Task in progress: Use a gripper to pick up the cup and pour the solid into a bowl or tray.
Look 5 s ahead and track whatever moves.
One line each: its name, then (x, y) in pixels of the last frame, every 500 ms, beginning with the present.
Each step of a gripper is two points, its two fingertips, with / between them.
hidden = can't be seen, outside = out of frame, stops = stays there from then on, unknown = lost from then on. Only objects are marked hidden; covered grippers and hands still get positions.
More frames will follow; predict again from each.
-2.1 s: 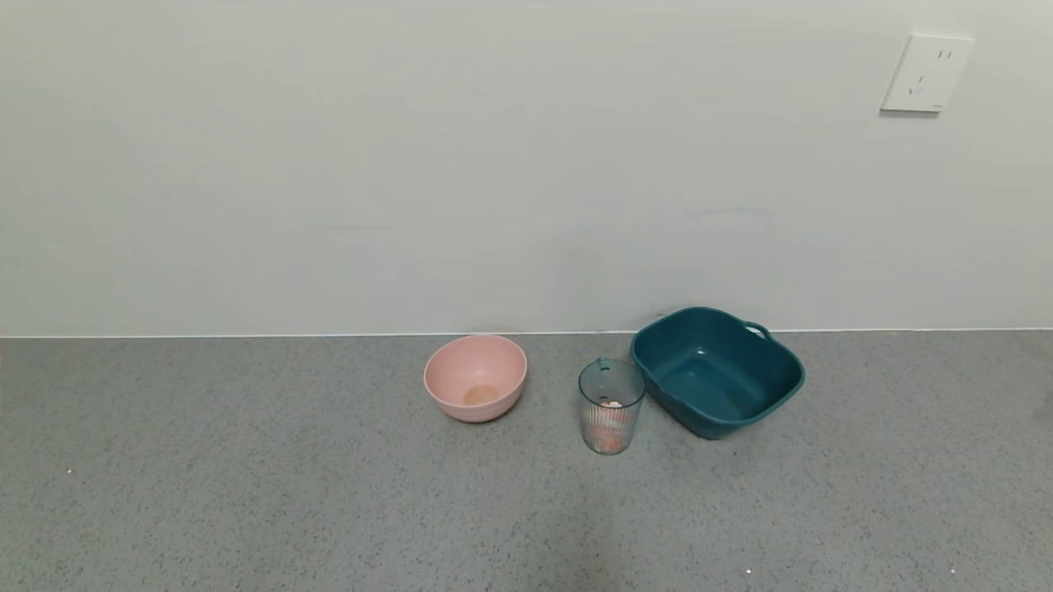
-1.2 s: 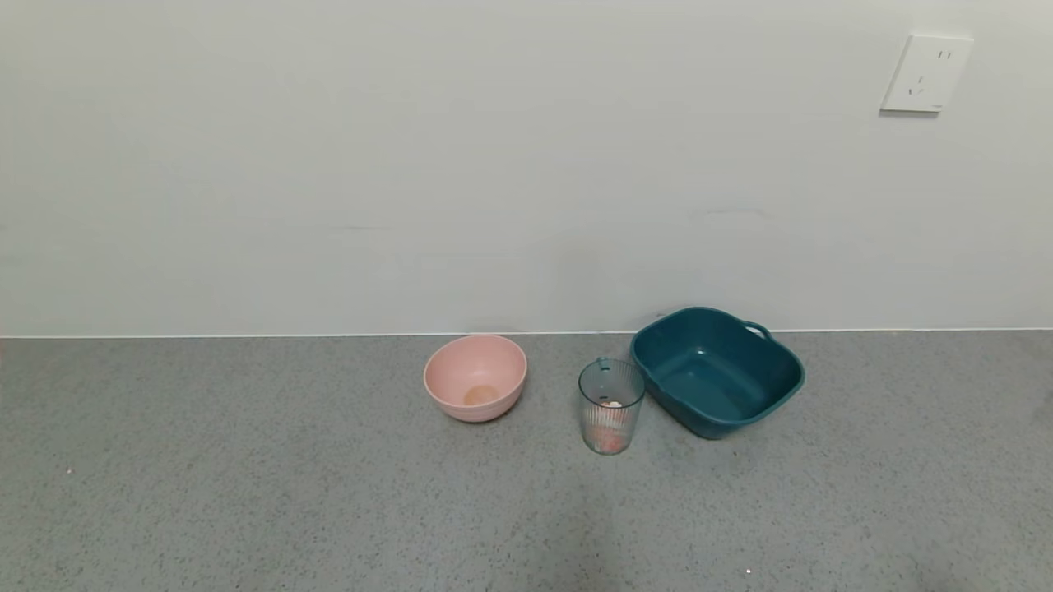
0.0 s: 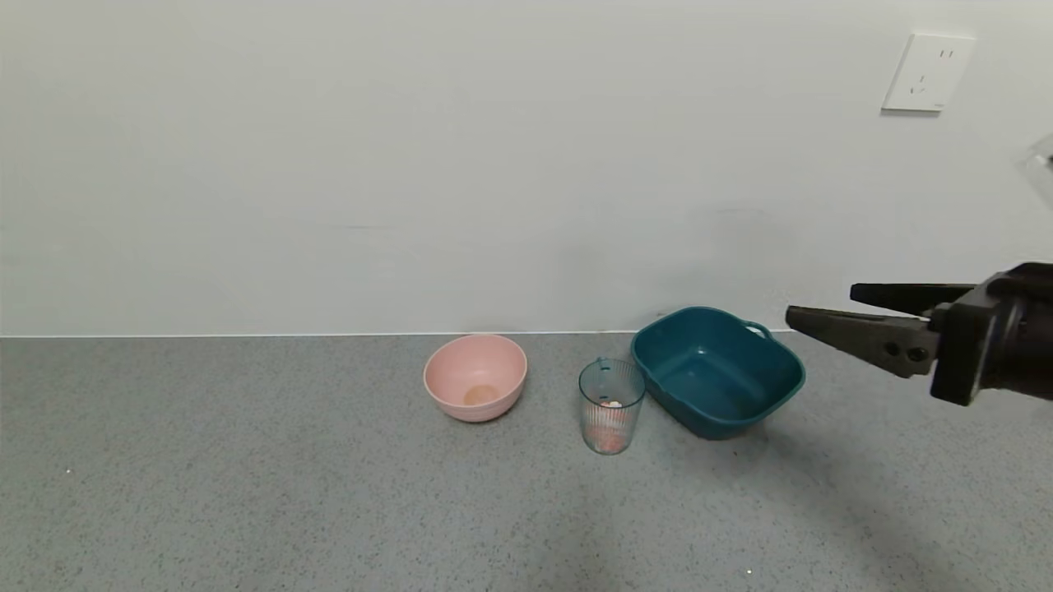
robot's right gripper: (796, 314)/(856, 291) (706, 368)/(766, 343) (642, 405)/(702, 378) (615, 449)/(674, 420) (597, 444)/(655, 421) (587, 442)/(642, 421) (583, 431)/(639, 413) (578, 410)/(635, 395) (577, 415)/(634, 400) (584, 414)/(627, 402) (585, 405)/(630, 393)

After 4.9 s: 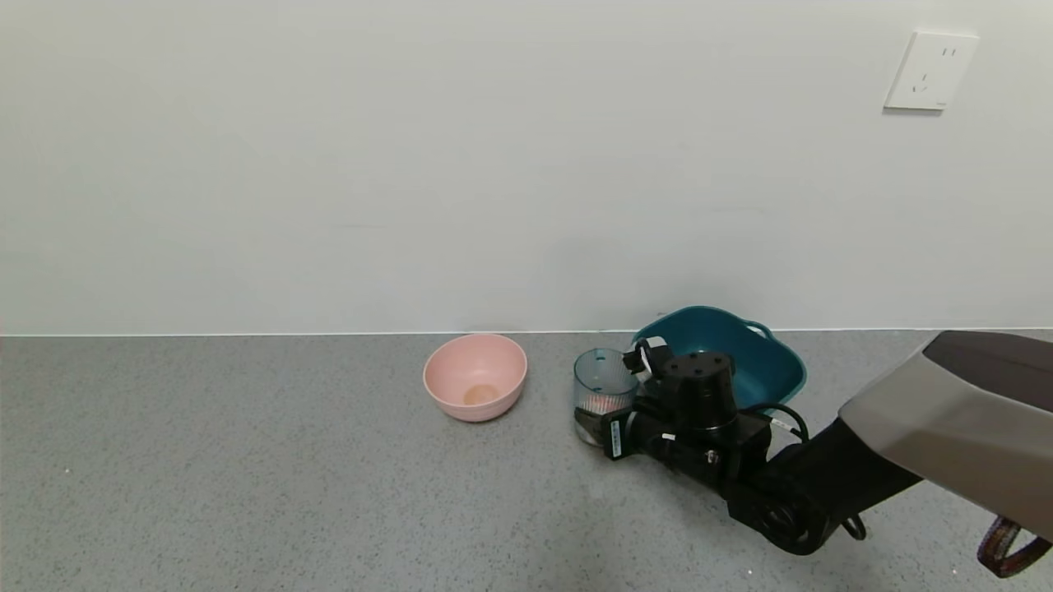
clear blue ribbed cup: (605, 395) (621, 359) (690, 293) (770, 244) (815, 233) (817, 255) (816, 271) (806, 265) (791, 267) (785, 264) (773, 266)
small pink and white pieces: (604, 416) (615, 384) (674, 323) (748, 275) (793, 265) (807, 282) (821, 291) (821, 281) (813, 272) (803, 266) (774, 279)
robot's right gripper: (584, 411)/(628, 398) (595, 378)/(642, 366) (649, 311)/(699, 307) (740, 251)/(791, 255) (782, 244)/(838, 243) (787, 282)/(843, 265) (803, 312)/(856, 280) (803, 293)/(850, 251) (798, 294)/(828, 243) (802, 283)/(813, 231) (785, 285)/(783, 235)

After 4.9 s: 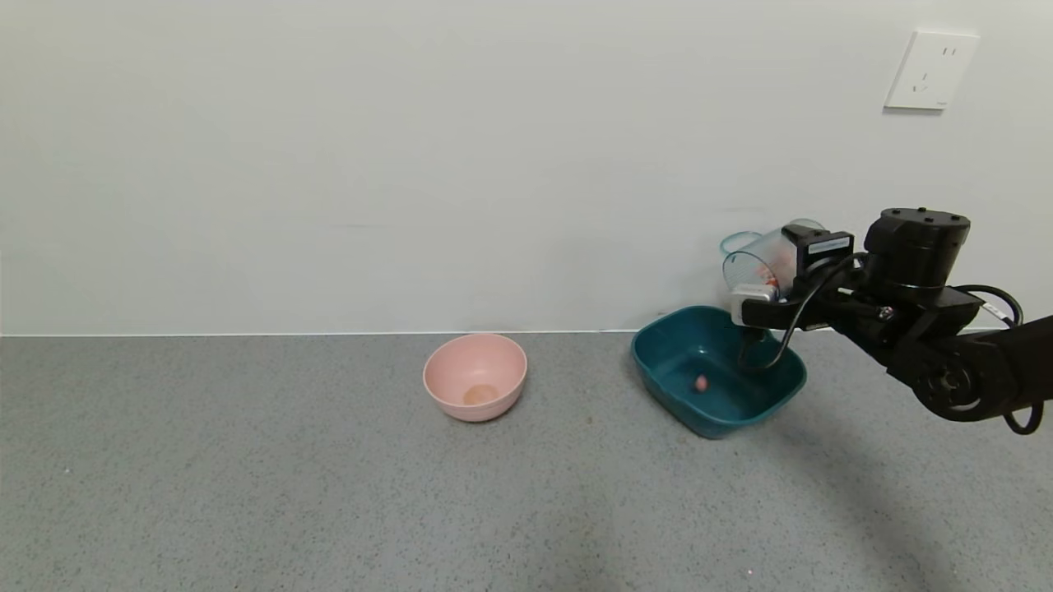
clear blue ribbed cup: (775, 265) (766, 271) (768, 273) (772, 273) (777, 272) (779, 271) (771, 280) (747, 305) (707, 302) (662, 305) (649, 335)
small pink and white pieces: (778, 275) (761, 292) (759, 305) (740, 346) (719, 378) (708, 393) (708, 393) (708, 393) (708, 393) hidden (708, 393)
robot's right gripper: (789, 283)/(789, 232) (783, 287)/(771, 240) (790, 287)/(770, 243) (797, 284)/(770, 246) (806, 280)/(773, 246) (808, 281)/(776, 246) (798, 301)/(784, 254) (759, 333)/(775, 280) (711, 333)/(751, 288) (642, 341)/(697, 307) (619, 375)/(681, 348)

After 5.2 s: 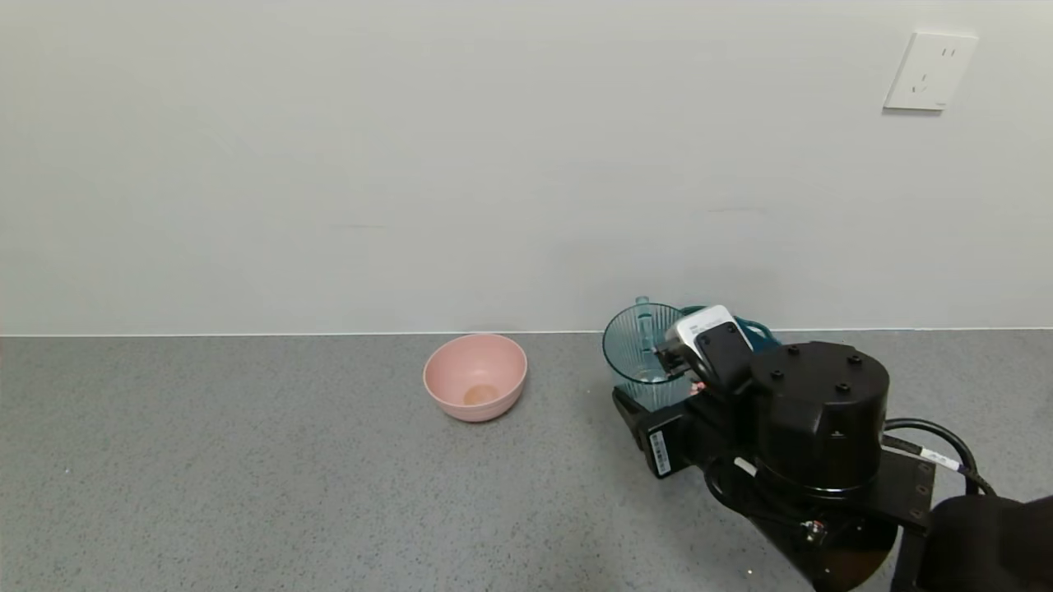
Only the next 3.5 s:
clear blue ribbed cup: (650, 355) (677, 407) (656, 446) (650, 459) (645, 471) stops
robot's right gripper: (629, 395)/(692, 369) (648, 442)/(710, 416) (636, 481)/(693, 454) (633, 501)/(687, 473) (631, 504)/(685, 475) (623, 506)/(687, 472) (620, 503)/(690, 466) (627, 502)/(699, 463)

